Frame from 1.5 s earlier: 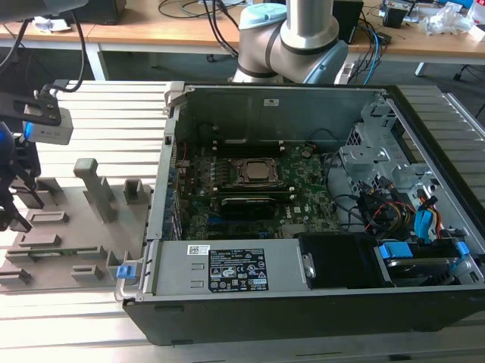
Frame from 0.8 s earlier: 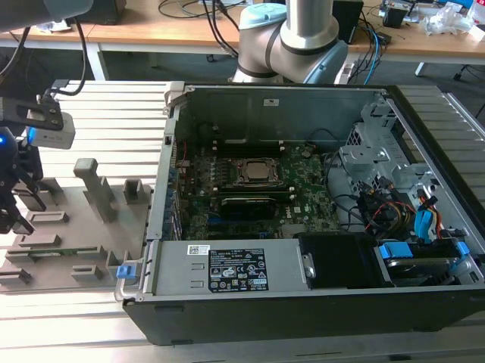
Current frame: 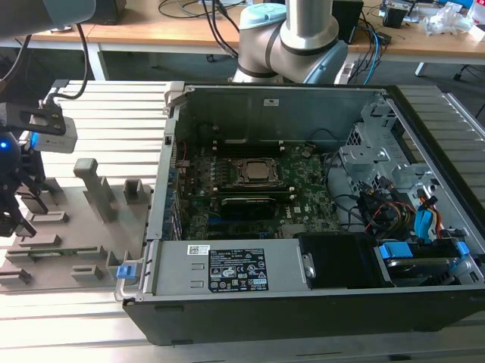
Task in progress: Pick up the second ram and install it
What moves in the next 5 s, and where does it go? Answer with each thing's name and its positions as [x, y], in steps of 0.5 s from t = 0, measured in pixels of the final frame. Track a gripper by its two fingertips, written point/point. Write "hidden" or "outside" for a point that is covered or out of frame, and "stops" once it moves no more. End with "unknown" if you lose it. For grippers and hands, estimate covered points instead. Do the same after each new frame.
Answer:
gripper: [47, 225]/[38, 245] [48, 226]/[39, 246] [50, 228]/[41, 248] [50, 229]/[41, 249] [52, 231]/[43, 250] [52, 233]/[45, 252] [54, 235]/[48, 255] [57, 238]/[50, 257] [60, 242]/[53, 261] [62, 245]/[56, 264] [63, 249]/[57, 268]

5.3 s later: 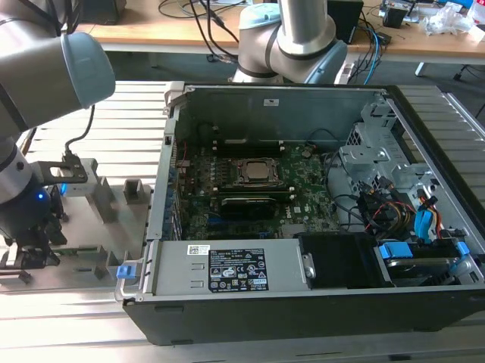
green RAM stick: [55, 253] [55, 253] [55, 253] [55, 253] [55, 253] [52, 251] [50, 249] [48, 247] [47, 245] [45, 244] [44, 241]
gripper: [65, 252]/[60, 271] [66, 253]/[61, 270] [64, 260]/[63, 262] [64, 260]/[63, 262] [64, 260]/[63, 262] [62, 259]/[62, 261] [61, 257]/[60, 259] [59, 255]/[59, 257] [58, 254]/[58, 256] [57, 252]/[56, 254] [56, 251]/[55, 253]

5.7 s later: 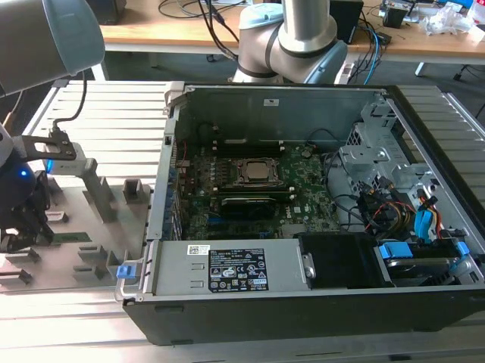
green RAM stick: [41, 238] [38, 236] [35, 233] [32, 229] [29, 226] [27, 223] [25, 221] [23, 218] [21, 216] [17, 212] [15, 209]
gripper: [53, 248]/[52, 250] [50, 245]/[49, 247] [48, 243]/[48, 245] [45, 239]/[44, 241] [43, 237]/[42, 239] [41, 235]/[40, 237] [39, 232]/[38, 235] [37, 230]/[36, 233] [35, 227]/[34, 230] [31, 224]/[30, 226] [29, 222]/[29, 224]

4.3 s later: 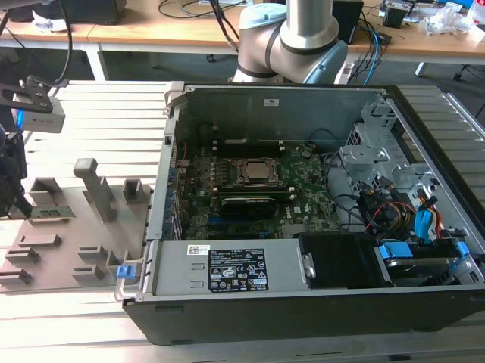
green RAM stick: [18, 213] [16, 210] [14, 208] [10, 203] [6, 197] [4, 189] [2, 181] [0, 173] [0, 168] [0, 163] [0, 157]
gripper: [32, 225]/[32, 228] [30, 223]/[29, 225] [27, 220]/[27, 222] [26, 217]/[25, 220] [20, 211]/[19, 213] [14, 204]/[13, 207] [5, 195]/[4, 197] [1, 190]/[0, 193] outside outside outside

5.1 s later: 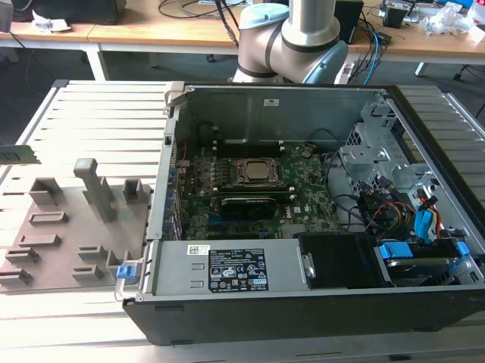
green RAM stick: [0, 156] [2, 156] [4, 155] [6, 155] [8, 155] [22, 155] [39, 155] [60, 155] [80, 154] [95, 154] [106, 154]
gripper: outside outside outside [7, 176]/[5, 178] [28, 175]/[27, 178] [37, 175]/[36, 177] [53, 174]/[52, 177] [71, 173]/[70, 176] [93, 173]/[92, 175] [108, 172]/[107, 174] [120, 171]/[119, 174]

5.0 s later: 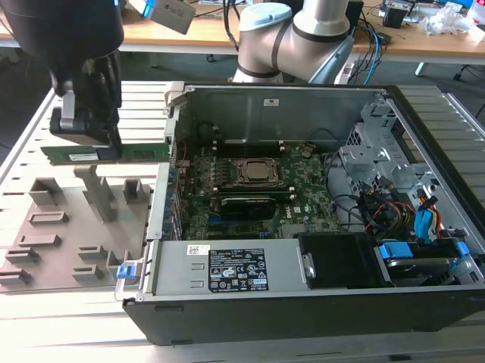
green RAM stick: [106, 154] [117, 153] [129, 153] [137, 153] [152, 153] [166, 152] [181, 152] [197, 152] [213, 151] [227, 151] [234, 151]
gripper: [120, 171]/[119, 174] [130, 171]/[130, 173] [137, 171]/[137, 173] [148, 170]/[148, 173] [161, 170]/[161, 172] [174, 169]/[174, 171] [184, 169]/[184, 171] [194, 168]/[194, 171] [214, 167]/[214, 170] [228, 167]/[228, 169] [238, 166]/[238, 169]

